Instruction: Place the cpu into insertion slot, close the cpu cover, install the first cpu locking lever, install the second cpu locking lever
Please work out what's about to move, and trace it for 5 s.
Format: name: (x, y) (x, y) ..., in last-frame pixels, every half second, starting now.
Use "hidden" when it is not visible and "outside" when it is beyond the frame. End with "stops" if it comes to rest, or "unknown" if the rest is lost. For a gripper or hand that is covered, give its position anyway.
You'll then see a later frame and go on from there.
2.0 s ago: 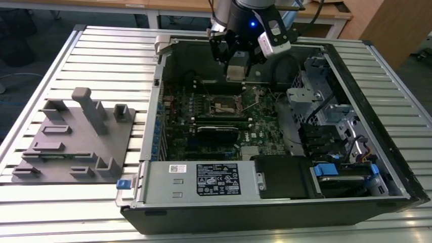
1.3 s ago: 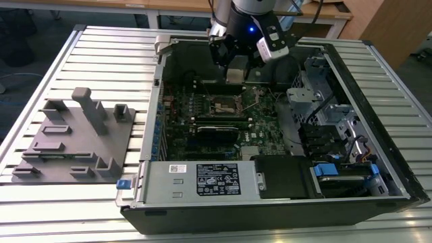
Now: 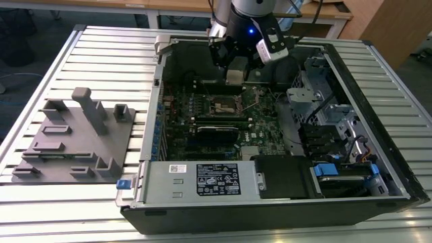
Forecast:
silver square CPU: (235, 77) (234, 79) (234, 80) (234, 81) (234, 81) (234, 82) (234, 83) stops

